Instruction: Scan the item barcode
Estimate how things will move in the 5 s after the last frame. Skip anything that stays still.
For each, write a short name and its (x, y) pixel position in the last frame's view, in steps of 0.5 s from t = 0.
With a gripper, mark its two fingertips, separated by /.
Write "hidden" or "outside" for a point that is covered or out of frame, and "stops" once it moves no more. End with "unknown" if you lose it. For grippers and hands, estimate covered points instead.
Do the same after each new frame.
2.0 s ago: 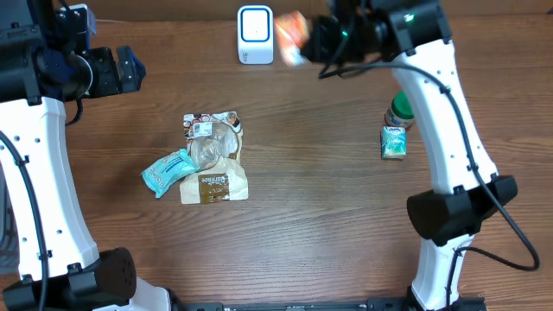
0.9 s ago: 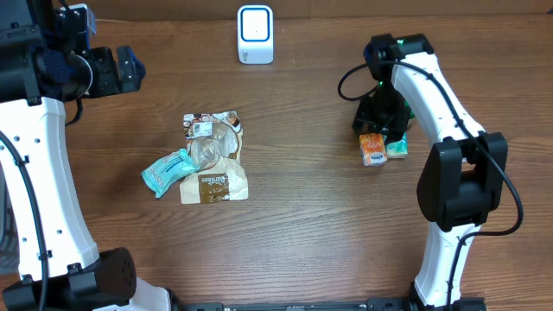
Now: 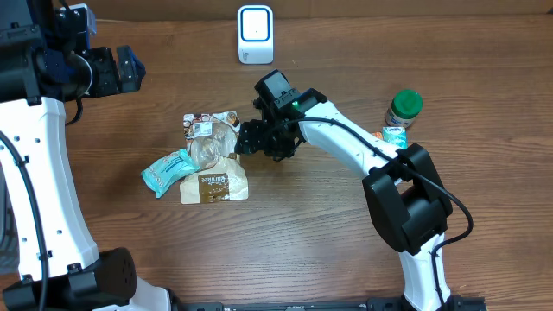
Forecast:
beige and brown snack pouch: (213, 157) (213, 157) (213, 157) (213, 157) (214, 156) (215, 157) (219, 158) (235, 152) (247, 127) (269, 100) (279, 58)
robot's left gripper: (82, 83)/(135, 73) (125, 73)/(149, 65) (192, 110)/(192, 110) (203, 142)/(203, 142) (204, 145)/(204, 145) (209, 151)/(209, 151) (210, 152)/(210, 152) (200, 146)/(200, 146) (170, 97)/(181, 94) (158, 128)/(197, 115) (141, 130)/(183, 120)
robot's right gripper: (240, 153)/(266, 154) (241, 148)/(269, 150) (243, 154)/(269, 157) (240, 153)/(265, 157) (240, 150)/(263, 153) (228, 166)/(248, 170) (226, 175)/(233, 177) (254, 162)/(257, 164) (260, 135)/(262, 135) (292, 123)/(294, 121) (296, 75)/(299, 73)

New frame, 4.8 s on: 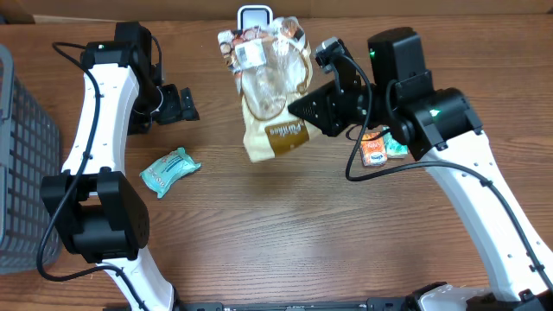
beige and brown snack pouch: (270, 86) (292, 16) (296, 14) (276, 18) (268, 25) (259, 32) (312, 42) (384, 64) (446, 120) (435, 149) (436, 149)
robot's right gripper: (294, 104)/(296, 102) (311, 21)/(315, 19) (300, 19)/(303, 18) (293, 36)/(295, 34) (299, 40)/(300, 38) (281, 44)/(282, 42) (299, 43)/(301, 41) (410, 88)/(413, 89) (442, 133)/(444, 134) (421, 130)/(450, 153) (315, 99)/(351, 104)

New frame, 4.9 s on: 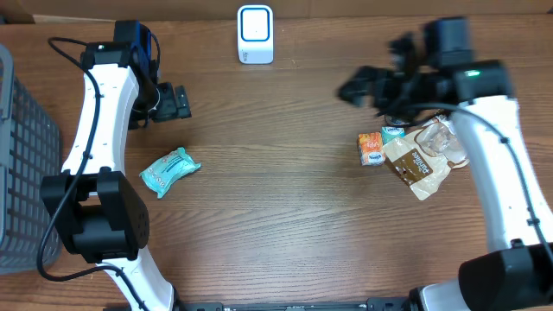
teal wipes packet: (169, 171) (169, 171) (169, 171) (167, 173) (174, 171) (221, 153) (288, 137) (314, 130) (311, 146) (310, 154) (310, 154)
robot's left gripper: (141, 126)/(183, 116) (152, 108)/(174, 101) (92, 73)/(124, 59) (90, 79)/(123, 64) (90, 82)/(124, 66) (104, 92)/(134, 78) (162, 119)/(187, 110) (161, 114)/(188, 104) (161, 112)/(188, 102) (161, 112)/(188, 101) (181, 122)/(201, 115)
robot's right gripper: (333, 96)/(369, 105) (241, 125)/(274, 124) (184, 152)/(209, 146) (187, 166)/(205, 162) (186, 179)/(187, 179) (246, 149)/(246, 149) (319, 136)/(319, 136) (330, 148)/(330, 147) (283, 188)/(297, 171) (271, 156)/(290, 147) (336, 120)/(351, 120)

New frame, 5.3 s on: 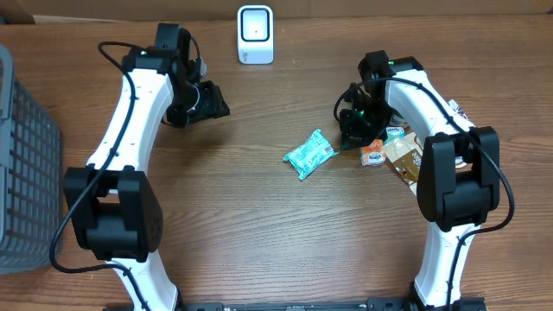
teal wipes packet: (310, 154) (307, 152) (302, 150) (286, 143) (283, 138) (283, 132) (277, 125) (272, 117) (269, 76) (266, 33) (263, 5)
robot's left gripper: (197, 119)/(220, 113) (179, 118)/(211, 110) (158, 125)/(189, 115) (155, 126)/(187, 115) (151, 127)/(190, 113) (151, 127)/(190, 113) (151, 127)/(190, 113) (141, 126)/(181, 113) (117, 125)/(159, 118) stops
robot's right gripper: (344, 148)/(344, 148) (314, 146)/(315, 146) (252, 160)/(253, 159) (274, 165)/(276, 164) (305, 153)/(305, 153) (300, 127)/(318, 130) (294, 139)/(296, 139) (287, 124)/(287, 124) (281, 112)/(281, 112) (275, 53)/(275, 53) (275, 5)/(275, 5)

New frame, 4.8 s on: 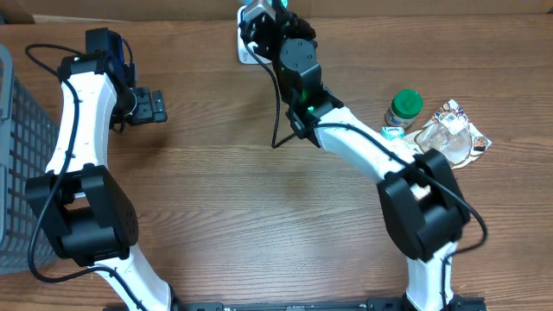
teal wipes packet: (264, 4) (262, 5) (260, 6) hidden hidden (376, 90) (404, 136) stops
robot's right gripper: (275, 2)/(275, 2) (285, 2)/(285, 2) (278, 1)/(278, 1) (275, 1)/(275, 1) (301, 15)/(302, 15) (399, 102)/(399, 102) (412, 135)/(436, 147) (393, 92)/(441, 109) (461, 116)/(522, 135) (448, 124)/(498, 131) (399, 170)/(440, 170)

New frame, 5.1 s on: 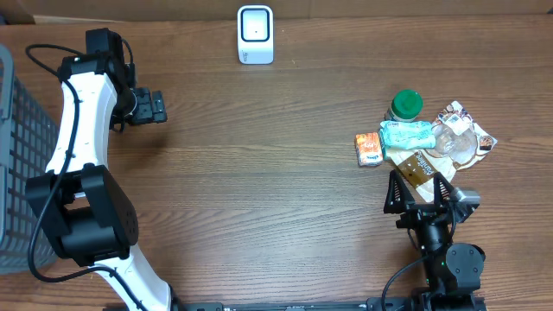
robot's left gripper: (116, 125)/(158, 118) (116, 125)/(158, 118) (103, 103)/(152, 97) (50, 90)/(127, 91) (133, 151)/(188, 161) (149, 170)/(199, 180) (155, 176)/(202, 186) stops

